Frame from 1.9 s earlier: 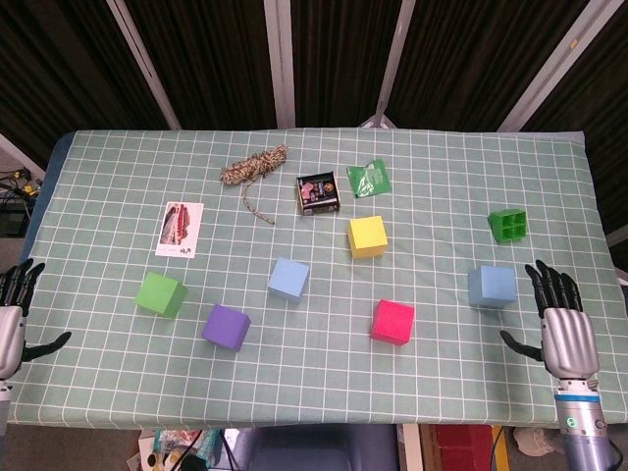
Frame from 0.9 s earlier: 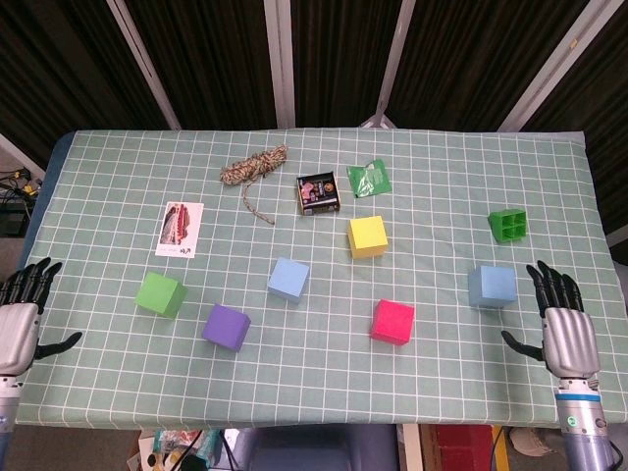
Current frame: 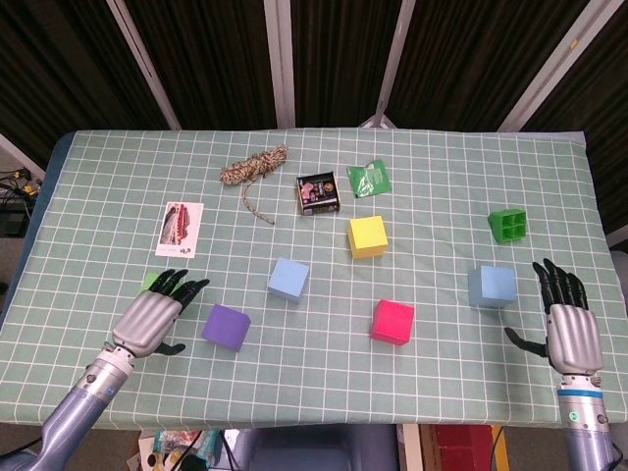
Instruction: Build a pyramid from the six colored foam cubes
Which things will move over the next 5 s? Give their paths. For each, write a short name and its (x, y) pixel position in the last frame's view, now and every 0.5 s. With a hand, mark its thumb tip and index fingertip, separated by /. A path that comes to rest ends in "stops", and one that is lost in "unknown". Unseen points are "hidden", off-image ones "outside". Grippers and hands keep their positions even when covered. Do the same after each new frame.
purple foam cube: (227, 327) (227, 327) (228, 326) (231, 306) (233, 274) (241, 268) (253, 275) (261, 279) stops
left robot hand: (185, 346)/(209, 281) (208, 351)/(236, 288) (224, 348)/(250, 286) (231, 324)/(250, 259) (234, 292)/(251, 228) (244, 284)/(261, 223) (256, 291)/(276, 232) (264, 296)/(284, 236) (265, 299)/(282, 238) stops

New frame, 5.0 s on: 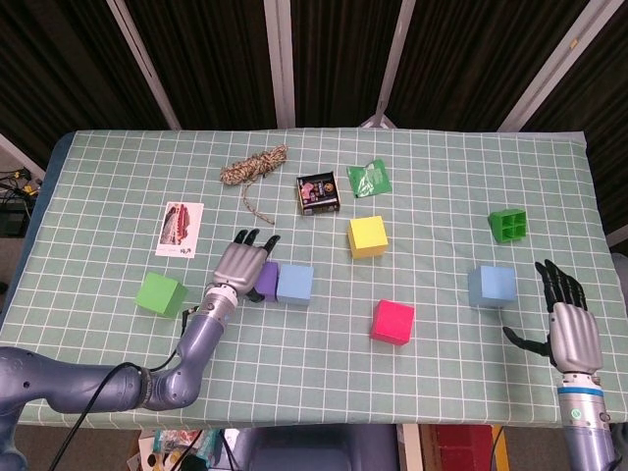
purple foam cube: (260, 281) (267, 282) (273, 283) stops
light blue foam cube: (294, 285) (300, 285) (306, 285) stops
left robot hand: (263, 297)/(279, 236) (270, 299)/(286, 238) (277, 299)/(292, 238) (281, 299)/(296, 238) (282, 299)/(297, 238) (283, 302)/(297, 240) (279, 304)/(295, 244) (276, 300)/(293, 237) (253, 298)/(269, 230) (186, 311)/(191, 238) (127, 331)/(115, 259)
right robot hand: (503, 328)/(536, 263) (503, 328)/(535, 263) (503, 328)/(535, 263) (503, 328)/(535, 263) (503, 328)/(535, 263) (503, 327)/(536, 262) (503, 327)/(536, 262) (503, 327)/(534, 263) (503, 328)/(535, 263) (502, 332)/(530, 265) (475, 361)/(485, 289)

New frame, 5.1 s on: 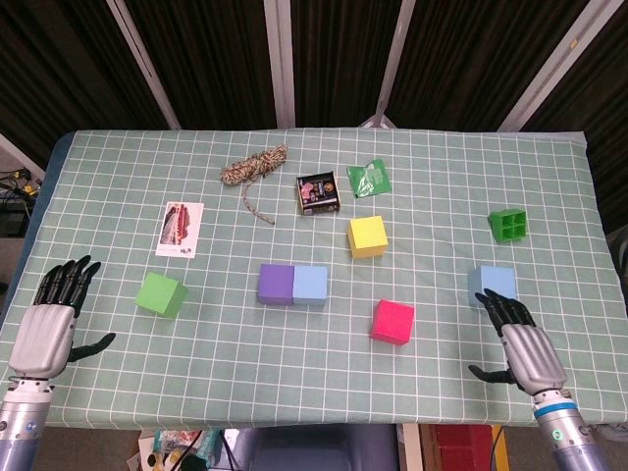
red foam cube: (392, 322) (392, 322) (392, 322) (392, 322) (390, 318) (395, 296) (389, 285) (374, 285) (367, 284) (359, 286) (353, 286)
left robot hand: (115, 335)/(100, 263) (117, 334)/(102, 263) (114, 325)/(97, 251) (113, 322)/(95, 247) (112, 322)/(94, 247) (109, 317)/(89, 242) (108, 312)/(86, 237) (106, 310)/(84, 235) stops
right robot hand: (469, 367)/(476, 293) (423, 359)/(423, 288) (394, 348)/(394, 282) (389, 344)/(391, 280) (388, 336)/(390, 275) (395, 314)/(391, 254) (390, 301)/(376, 243) (375, 301)/(361, 243) (368, 301)/(355, 244) (360, 303)/(347, 246) (353, 302)/(342, 245)

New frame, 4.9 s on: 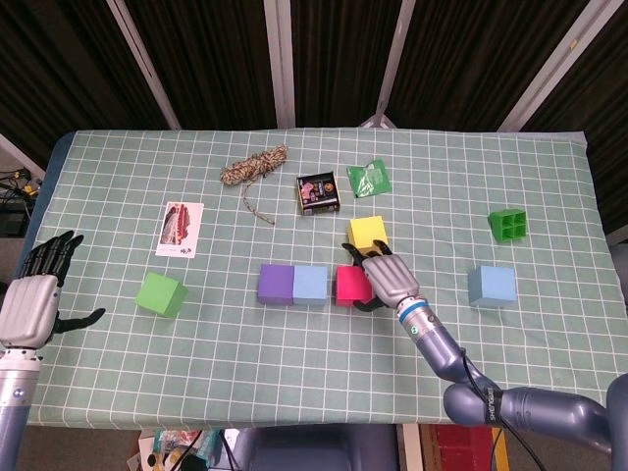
right robot hand: (354, 302)/(342, 244) (349, 303)/(339, 245) (345, 302)/(335, 245) (343, 302)/(333, 245) (343, 303)/(333, 245) (343, 304)/(332, 246) (342, 303)/(331, 246) (341, 301)/(330, 245) (341, 308)/(329, 251) (339, 313)/(327, 251) (381, 309)/(371, 244)

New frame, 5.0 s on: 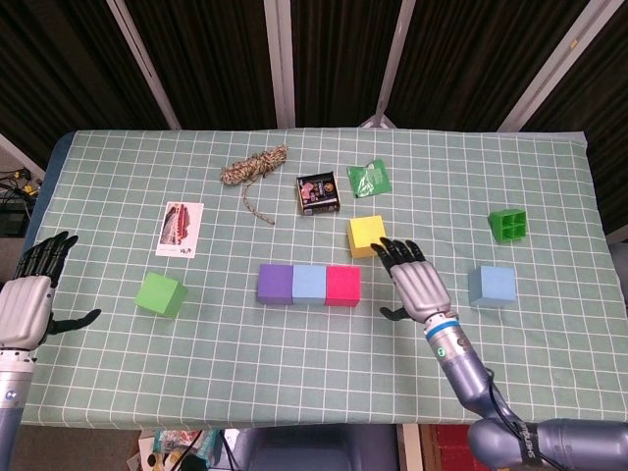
yellow foam cube: (367, 236) (367, 236) (367, 236) (367, 236) (367, 236) (367, 236) (367, 236) (368, 244) (383, 228) (375, 245) (339, 270)
left robot hand: (100, 310)/(77, 236) (98, 307)/(75, 234) (93, 303)/(67, 231) (92, 303)/(65, 231) (92, 303)/(65, 231) (91, 302)/(63, 231) (89, 302)/(60, 231) (89, 302)/(60, 232) (90, 303)/(62, 232) (96, 305)/(71, 233) (92, 303)/(65, 229)
right robot hand: (381, 309)/(371, 244) (419, 316)/(417, 249) (427, 296)/(423, 233) (416, 268)/(405, 208) (397, 252)/(382, 194) (383, 259)/(366, 204) (374, 258)/(356, 203) (373, 260)/(358, 204) (389, 245)/(376, 184) (381, 266)/(365, 198) (346, 290)/(326, 224)

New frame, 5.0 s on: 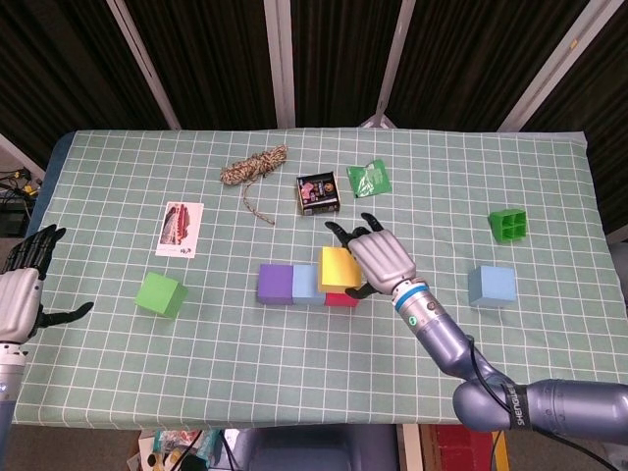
yellow foam cube: (339, 270) (330, 271) (325, 273) stops
right robot hand: (346, 290)/(326, 224) (336, 291)/(315, 227) (330, 292)/(311, 229) stops

